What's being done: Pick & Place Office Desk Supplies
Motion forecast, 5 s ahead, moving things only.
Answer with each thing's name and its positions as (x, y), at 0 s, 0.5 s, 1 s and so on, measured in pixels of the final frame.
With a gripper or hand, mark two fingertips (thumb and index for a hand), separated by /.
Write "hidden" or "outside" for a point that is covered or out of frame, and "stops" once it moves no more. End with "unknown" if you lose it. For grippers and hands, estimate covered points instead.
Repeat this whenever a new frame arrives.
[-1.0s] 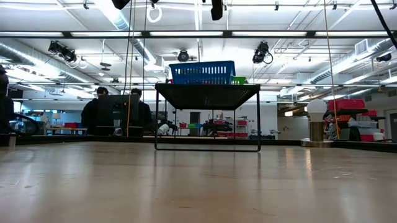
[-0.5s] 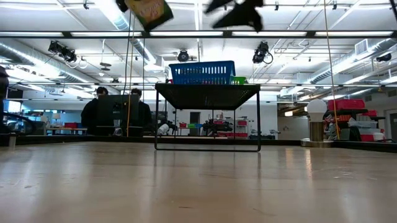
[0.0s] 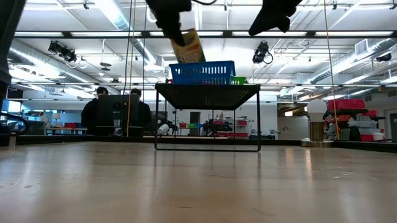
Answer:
yellow crayon box: (188, 48) (184, 55) (184, 60) hidden hidden hidden hidden hidden hidden hidden hidden
robot's left gripper: (183, 46)/(183, 44) (181, 59)/(181, 58) (181, 63)/(181, 62) (183, 65)/(182, 65) (175, 44)/(176, 42) (183, 39)/(183, 38) (169, 45)/(170, 45) (170, 45)/(171, 44) (175, 32)/(175, 31) (176, 18)/(176, 18) (147, 17)/(147, 16)
robot's right gripper: (249, 35)/(249, 36) (251, 24)/(251, 24) (246, 17)/(246, 17) (246, 17)/(246, 17) (247, 24)/(247, 24) (248, 43)/(248, 43) (285, 38)/(285, 39) (308, 53)/(308, 53) (304, 52)/(304, 53) (309, 52)/(309, 52) (309, 56)/(309, 57)

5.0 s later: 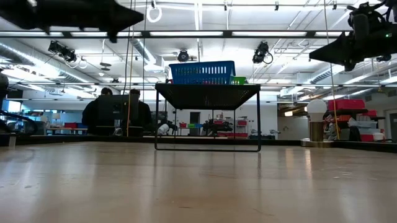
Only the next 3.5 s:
hand on the left: outside outside outside outside (131, 120)/(133, 123) (175, 124)/(176, 127) (216, 117)/(217, 120) (245, 109)/(247, 112)
hand on the right: outside outside outside outside (128, 133)/(130, 137) (181, 133)/(182, 137) (240, 123)/(243, 127) (270, 130)/(277, 133)
robot's left gripper: (147, 17)/(147, 16) (116, 33)/(116, 32) (113, 51)/(113, 50) (114, 60)/(114, 59) stops
robot's right gripper: (309, 56)/(309, 57) (309, 58)/(309, 58) (308, 71)/(308, 72) (307, 79)/(308, 80) (301, 73)/(301, 74) stops

